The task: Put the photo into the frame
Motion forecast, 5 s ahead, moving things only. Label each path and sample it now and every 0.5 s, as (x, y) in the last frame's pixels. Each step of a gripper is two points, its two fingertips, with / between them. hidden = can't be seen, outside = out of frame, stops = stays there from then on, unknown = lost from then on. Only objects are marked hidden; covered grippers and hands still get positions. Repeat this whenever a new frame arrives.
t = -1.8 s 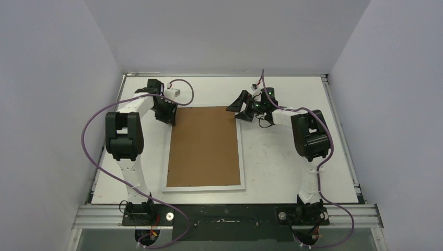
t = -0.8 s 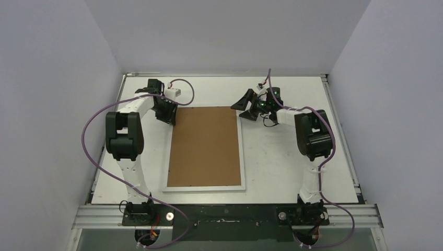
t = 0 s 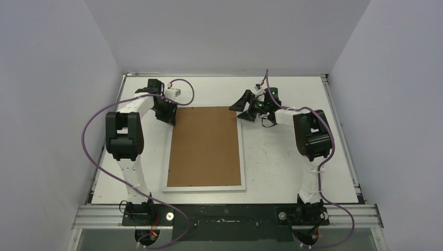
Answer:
robot's left gripper: (171, 123)/(175, 124) (171, 123)/(175, 124) (171, 123)/(175, 124) (171, 123)/(175, 124) (171, 123)/(175, 124) (172, 123)/(175, 124) (172, 123)/(175, 124) (172, 123)/(175, 124) (171, 123)/(175, 125) (171, 132)/(176, 133) (178, 140)/(183, 142)
robot's right gripper: (229, 109)/(237, 116) (228, 109)/(236, 116) (232, 107)/(239, 114) (230, 108)/(237, 115) (228, 109)/(236, 116) (227, 110)/(236, 116) (222, 111)/(231, 117) (225, 103)/(234, 109) (227, 132)/(239, 135) (227, 156)/(232, 155) (228, 165)/(232, 164)

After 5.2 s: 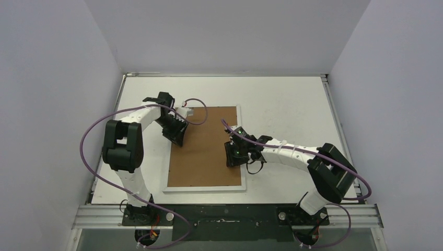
white picture frame with brown backing: (204, 146) (204, 146) (204, 146) (202, 134) (206, 126) (206, 126) (206, 126) (207, 128) (209, 131) (219, 141) (219, 141)
robot's left gripper: (177, 143)/(182, 146) (161, 138)/(167, 141) (157, 159)/(161, 165) (168, 158)/(171, 165) (174, 130)/(180, 137) (167, 108)/(175, 110) (168, 106)/(175, 108) (163, 104)/(171, 105) (163, 119)/(168, 120) (168, 135)/(172, 135) (168, 135)/(172, 135)
robot's right gripper: (227, 165)/(232, 163) (230, 146)/(247, 146) (226, 136)/(242, 139) (212, 106)/(225, 110) (236, 91)/(250, 96) (222, 144)/(237, 151) (213, 140)/(225, 149) (213, 144)/(226, 152) (219, 145)/(232, 153) (236, 148)/(249, 157) (242, 162)/(256, 171)

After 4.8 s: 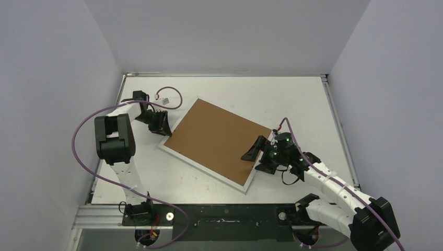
robot's left gripper: (168, 135)/(172, 135) (168, 135)/(172, 135) (168, 135)/(171, 135) (168, 135)/(171, 135) (168, 135)/(171, 135) (169, 135)/(171, 135) (166, 133)/(171, 133) (171, 120)/(179, 120) (177, 119)/(185, 119) (179, 118)/(187, 119) (198, 120)/(204, 122)
robot's right gripper: (242, 158)/(255, 167) (241, 161)/(254, 171) (241, 162)/(253, 171) (241, 159)/(253, 169) (240, 158)/(252, 167) (239, 158)/(250, 167) (246, 126)/(259, 135) (261, 128)/(273, 138) (260, 115)/(274, 122) (251, 126)/(261, 128) (254, 130)/(262, 131)

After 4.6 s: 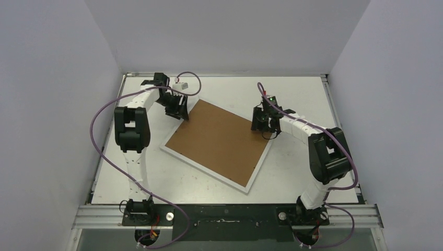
white picture frame with brown backing: (221, 141) (229, 144) (237, 146) stops
robot's left gripper: (182, 119)/(189, 119) (202, 119)/(209, 122) (186, 111)/(194, 113) (223, 123)/(229, 127) (232, 128)/(238, 133) (246, 128)/(251, 134) (245, 129)/(250, 135) (243, 128)/(248, 136) (258, 132)/(262, 141) (264, 134)/(267, 140) (265, 133)/(267, 138)
robot's right gripper: (252, 129)/(262, 130) (254, 131)/(263, 132) (252, 130)/(260, 131) (254, 127)/(261, 130) (268, 121)/(279, 125) (279, 129)/(290, 134) (278, 131)/(289, 136) (280, 126)/(290, 130) (287, 125)/(298, 131) (284, 129)/(294, 135) (282, 124)/(290, 130)

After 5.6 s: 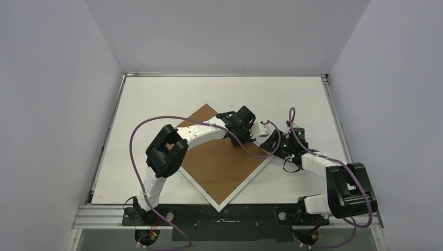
white picture frame with brown backing: (215, 152) (212, 154) (210, 155) (208, 155) (204, 155) (200, 155) stops
robot's left gripper: (240, 140)/(241, 145) (239, 151)/(240, 155) (241, 153)/(241, 157) (239, 154)/(239, 159) (236, 154)/(237, 159) (234, 161)/(234, 166) (234, 163)/(234, 167) (234, 162)/(234, 168) (239, 157)/(239, 162) stops
robot's right gripper: (261, 147)/(268, 151) (256, 151)/(263, 154) (254, 152)/(262, 155) (254, 157)/(261, 159) (252, 160)/(259, 161) (247, 162)/(254, 163) (247, 162)/(253, 163) (246, 161)/(253, 163) (245, 163)/(255, 166) (249, 167)/(256, 168) (248, 168)/(254, 169)

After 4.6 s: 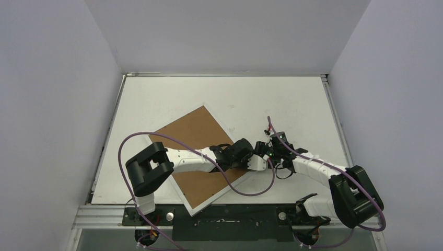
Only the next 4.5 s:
white picture frame with brown backing: (200, 155) (197, 155) (197, 155) (198, 155) (198, 155) (198, 155) (198, 155) (198, 155) (199, 153) (202, 146)
robot's left gripper: (241, 155)/(241, 161) (236, 159)/(235, 165) (236, 164)/(235, 170) (237, 166)/(235, 172) (238, 165)/(235, 171) (230, 147)/(229, 153) (187, 118)/(193, 127) (145, 144)/(154, 147) (147, 163)/(155, 169) (152, 135)/(160, 140)
robot's right gripper: (249, 167)/(256, 168) (247, 168)/(254, 170) (247, 169)/(254, 171) (248, 169)/(254, 171) (247, 170)/(255, 172) (245, 169)/(256, 172) (247, 175)/(262, 177) (241, 160)/(254, 161) (236, 166)/(248, 167) (232, 166)/(245, 167)

